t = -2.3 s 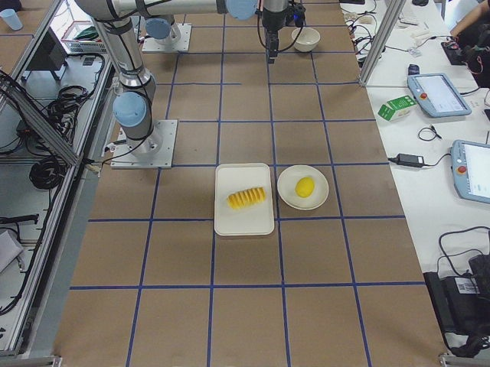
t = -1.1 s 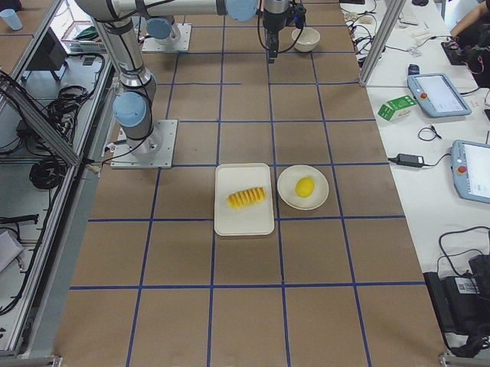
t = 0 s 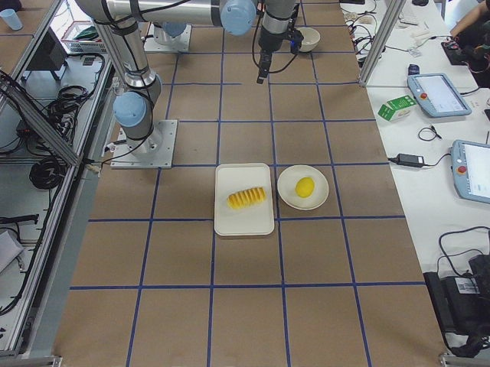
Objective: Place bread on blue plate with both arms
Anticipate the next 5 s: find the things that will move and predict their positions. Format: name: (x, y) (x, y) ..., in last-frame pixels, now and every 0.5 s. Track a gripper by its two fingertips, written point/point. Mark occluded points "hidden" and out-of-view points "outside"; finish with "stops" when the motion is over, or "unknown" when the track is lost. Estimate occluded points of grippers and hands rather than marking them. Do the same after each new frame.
robot's right gripper: (261, 67)/(259, 83) (263, 77)/(259, 94) (267, 95)/(267, 111) (261, 117)/(262, 135) (255, 129)/(256, 148) (258, 136)/(262, 155) (260, 141)/(267, 161) (260, 158)/(269, 178) (248, 174)/(255, 195) (242, 182)/(247, 202) (240, 184)/(244, 204)

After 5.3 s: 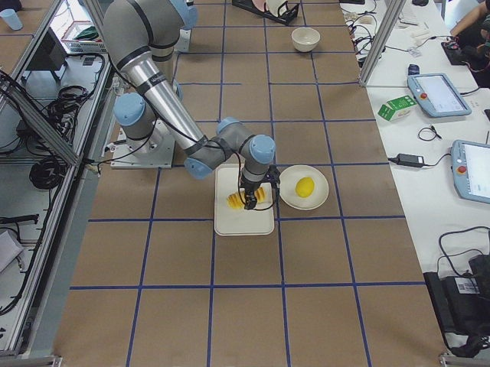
yellow ridged bread: (247, 198) (247, 198) (246, 198) (246, 197) (244, 193) (246, 192) (249, 188) (252, 178) (259, 141) (266, 104) (268, 87)
blue plate: hidden hidden hidden (283, 28) (281, 57) (273, 73) (270, 78) stops
robot's left gripper: outside outside outside (281, 16)/(281, 16) (281, 45)/(281, 45) (275, 63)/(275, 63) (271, 68)/(271, 68) (275, 61)/(275, 63) (285, 30)/(286, 37) outside/(279, 7) outside
robot's right gripper: (243, 188)/(247, 208) (243, 189)/(247, 209) (244, 194)/(246, 206) (244, 196)/(245, 202) (243, 194)/(244, 196) (245, 193)/(245, 195) (247, 192)/(248, 195) (251, 180)/(252, 182) (262, 139)/(262, 141) (267, 100)/(267, 102) (266, 81)/(266, 83)

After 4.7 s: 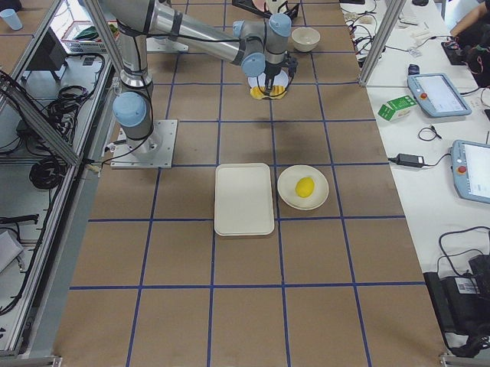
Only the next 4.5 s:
yellow ridged bread: (268, 92) (268, 84) (267, 77) (266, 79) stops
robot's left gripper: outside/(274, 1) outside outside stops
robot's right gripper: (267, 92)/(266, 94) (266, 78)/(266, 79) (266, 79)/(266, 81) (265, 81)/(265, 83) (265, 78)/(264, 87) (274, 72)/(272, 84) (280, 66)/(281, 81) (276, 40)/(279, 54) (268, 44)/(271, 59) (270, 50)/(273, 65)

